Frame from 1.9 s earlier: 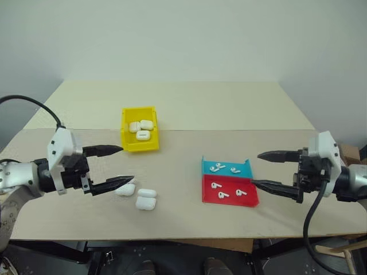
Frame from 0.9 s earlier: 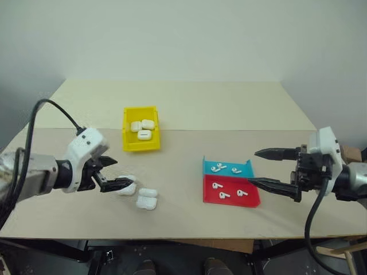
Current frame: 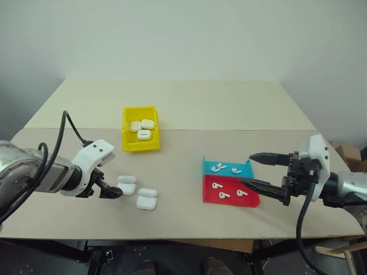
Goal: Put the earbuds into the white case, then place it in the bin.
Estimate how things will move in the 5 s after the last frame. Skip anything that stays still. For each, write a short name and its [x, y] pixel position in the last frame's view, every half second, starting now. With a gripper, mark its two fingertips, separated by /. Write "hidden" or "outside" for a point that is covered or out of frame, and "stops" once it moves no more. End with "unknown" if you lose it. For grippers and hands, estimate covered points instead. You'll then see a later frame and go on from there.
white earbud charging case: [127, 185] [127, 185] [127, 185] [127, 185] [127, 185] [128, 185] [130, 184] [131, 183] [130, 183] [133, 181] [134, 180]
left gripper: [104, 177]/[123, 193] [110, 179]/[127, 194] [107, 167]/[116, 175] [116, 183]/[132, 195] [113, 187]/[127, 199] [113, 182]/[125, 193] [108, 177]/[120, 186] [102, 183]/[114, 193] [111, 181]/[123, 191] [102, 161]/[113, 171] [119, 150]/[127, 162]
right gripper: [249, 157]/[240, 180] [249, 156]/[240, 180] [251, 156]/[241, 180] [259, 155]/[249, 177] [263, 151]/[252, 173] [262, 151]/[252, 173] [261, 153]/[251, 175] [263, 151]/[252, 174] [264, 150]/[254, 173] [262, 151]/[252, 174] [254, 154]/[244, 176]

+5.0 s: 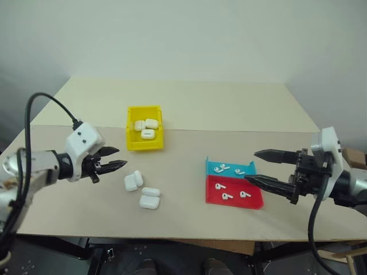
white earbud charging case: [134, 180] [134, 180] [134, 180] [134, 180] [135, 180] [134, 174] [134, 155] [175, 136] [179, 149] [183, 162] [184, 164]
left gripper: [119, 150]/[127, 162] [115, 159]/[120, 182] [127, 163]/[128, 183] [129, 166]/[131, 187] [132, 169]/[134, 191] [132, 167]/[135, 186] [133, 147]/[140, 166] [180, 129]/[188, 151] [187, 141]/[190, 167] [194, 153]/[191, 183] [196, 155]/[193, 185]
right gripper: [254, 154]/[244, 176] [244, 156]/[235, 178] [238, 158]/[225, 181] [238, 157]/[225, 181] [238, 156]/[224, 180] [237, 155]/[224, 179] [240, 153]/[228, 177] [242, 145]/[233, 170] [243, 164]/[237, 183] [243, 183]/[241, 196] [240, 186]/[240, 195]

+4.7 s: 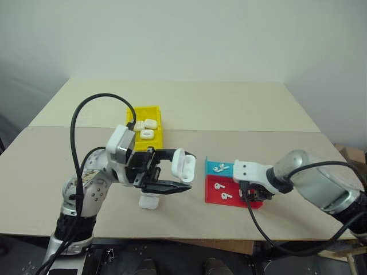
white earbud charging case: [183, 166] [184, 164] [185, 162] [191, 154] [197, 147] [197, 148] [197, 149] [193, 147] stops
white earbud: [244, 194] [240, 188] [237, 183] [221, 148] [203, 129] [202, 137] [201, 143] [197, 142] [195, 142] stops
left gripper: [196, 156]/[192, 187] [196, 155]/[193, 185] [196, 153]/[195, 182] [200, 146]/[201, 174] [203, 139]/[205, 167] [204, 140]/[206, 168] [204, 141]/[205, 169] [201, 139]/[202, 167] stops
right gripper: [242, 189]/[241, 199] [239, 185]/[238, 192] [235, 180]/[235, 186] [221, 145]/[218, 151] [205, 125]/[199, 132] [208, 124]/[201, 137] [219, 125]/[212, 142] [236, 145]/[235, 160] [231, 161]/[235, 174] [231, 164]/[234, 174] [231, 167]/[232, 171]

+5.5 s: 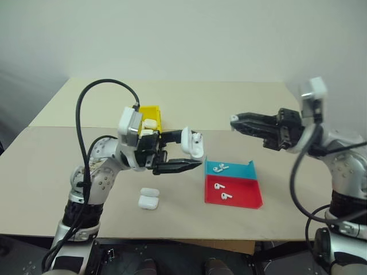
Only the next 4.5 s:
white earbud charging case: [193, 143] [196, 140] [196, 142] [196, 142] [200, 142] [211, 147] [203, 137] [176, 101] hidden [149, 127]
white earbud: [197, 137] [200, 134] [201, 136] [200, 136] [203, 137] [214, 142] hidden hidden hidden hidden
white earbud: [233, 121] [212, 127] [200, 142] [201, 145] [204, 148] [216, 152] hidden hidden hidden hidden
left gripper: [200, 135]/[202, 163] [202, 132]/[206, 158] [202, 134]/[206, 160] [202, 134]/[206, 160] [205, 135]/[209, 160] [213, 139]/[220, 162] [200, 130]/[210, 148] [158, 105]/[173, 112] [137, 115]/[154, 115] [132, 111]/[153, 107]
right gripper: [234, 116]/[231, 123] [214, 123]/[207, 130] [202, 137]/[196, 146] [209, 142]/[205, 154] [210, 143]/[209, 155] [192, 134]/[192, 137] [206, 137]/[205, 140] [214, 115]/[213, 117] [210, 121]/[209, 123] [214, 127]/[213, 129]

